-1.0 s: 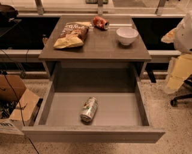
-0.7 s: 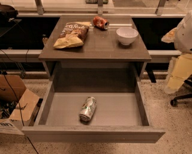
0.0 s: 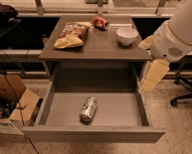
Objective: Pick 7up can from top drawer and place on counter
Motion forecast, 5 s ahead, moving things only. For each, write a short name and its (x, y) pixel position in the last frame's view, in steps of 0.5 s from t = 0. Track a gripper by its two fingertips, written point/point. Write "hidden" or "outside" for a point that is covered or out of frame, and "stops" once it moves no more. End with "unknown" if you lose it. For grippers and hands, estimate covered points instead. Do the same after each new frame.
silver and green 7up can: (88, 109) (88, 109) (89, 109) (89, 109) (88, 109) (89, 109) (89, 109) (88, 110) (85, 112) (82, 114) (83, 114)
robot gripper with yellow fingers: (139, 46)/(142, 92) (115, 52)/(119, 94) (103, 59)/(108, 96) (103, 62)/(108, 97) (101, 70)/(105, 104) (95, 81)/(100, 111) (90, 88)/(95, 117) (86, 94)/(92, 121) (83, 100)/(89, 124) (83, 106)/(87, 121) (86, 106)/(90, 118)

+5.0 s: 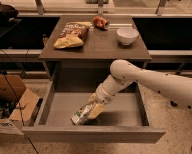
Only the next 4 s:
silver and green 7up can: (83, 114) (89, 102) (95, 91) (102, 76) (107, 57) (110, 42) (106, 36) (101, 34) (101, 34)
robot gripper with yellow fingers: (86, 106)/(90, 118) (93, 95)/(96, 107) (101, 84)/(102, 96) (108, 69)/(109, 81) (113, 50)/(113, 62) (115, 35)/(115, 46) (111, 30)/(111, 41) (107, 29)/(106, 39) (107, 29)/(106, 39)

